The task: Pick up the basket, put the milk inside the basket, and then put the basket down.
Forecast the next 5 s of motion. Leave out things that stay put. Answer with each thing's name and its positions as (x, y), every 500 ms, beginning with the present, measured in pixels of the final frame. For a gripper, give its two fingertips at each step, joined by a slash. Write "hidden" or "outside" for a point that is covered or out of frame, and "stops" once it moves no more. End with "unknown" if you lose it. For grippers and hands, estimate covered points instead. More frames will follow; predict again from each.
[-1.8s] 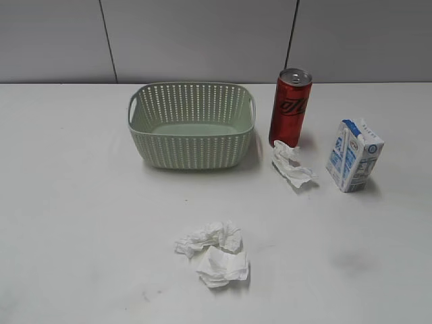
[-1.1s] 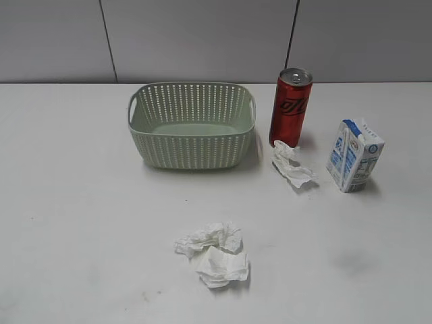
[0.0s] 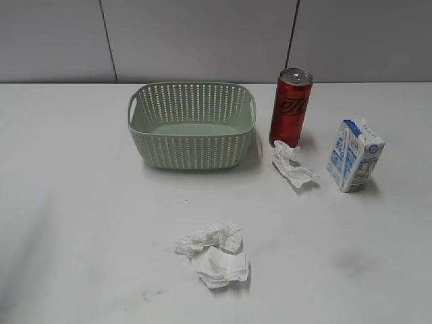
green plastic basket: (192, 126) (192, 126) (192, 126) (192, 126) (192, 126) (189, 129) (168, 130) (148, 133) (161, 149) (176, 146) (175, 146)
robot's left gripper: outside (18, 56)/(61, 58) (107, 88)/(141, 88) (122, 127)/(153, 125) (134, 135)/(150, 133) (142, 133)/(142, 133) (107, 103)/(108, 103) (76, 150)/(76, 150) (95, 169)/(95, 169) (103, 158)/(103, 158) (106, 158)/(106, 157)
robot's right gripper: outside outside outside outside outside outside outside outside outside outside (373, 130)/(409, 122)

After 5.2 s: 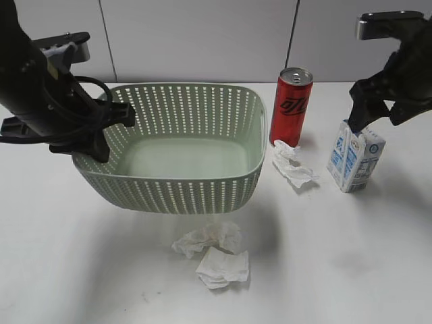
green plastic basket: (174, 147) (173, 148) (173, 148) (173, 148) (178, 158) (183, 166) (185, 166) (186, 166) (186, 165) (186, 165) (186, 162)
blue and white milk carton: (355, 155) (355, 155) (355, 155) (365, 144) (382, 117) (325, 87) (245, 101) (210, 140) (208, 145) (207, 149) (205, 151)
robot's left gripper: (104, 158)/(105, 158) (102, 157)/(103, 157) (103, 157)/(103, 157) (102, 157)/(103, 157) (105, 157)/(106, 157) (117, 177)/(117, 177) (119, 174)/(120, 174) (120, 174)/(120, 174) (122, 170)/(122, 170) (118, 176)/(118, 176) (119, 170)/(119, 170)
robot's right gripper: (356, 128)/(391, 122) (341, 145)/(373, 139) (341, 158)/(363, 153) (345, 154)/(362, 151) (380, 109)/(402, 106) (314, 86)/(336, 79) (205, 116)/(225, 109) (193, 136)/(211, 128) (194, 141)/(212, 133) (192, 148)/(226, 133) (269, 82)/(308, 69)

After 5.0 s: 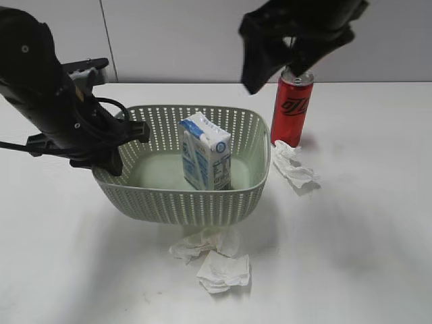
green plastic basket: (186, 164) (185, 136) (188, 125) (191, 118) (192, 117) (192, 122) stops
blue and white milk carton: (205, 153) (204, 125) (204, 114) (205, 107) (206, 107) (206, 111) stops
robot's left gripper: (119, 171)/(119, 171) (116, 152)/(117, 152) (103, 112)/(103, 112) (134, 114)/(134, 114) (139, 129)/(143, 128) (109, 116)/(150, 112) (26, 69)/(71, 78) outside outside outside outside
robot's right gripper: (256, 85)/(294, 72) (399, 102)/outside outside outside outside outside outside outside stops

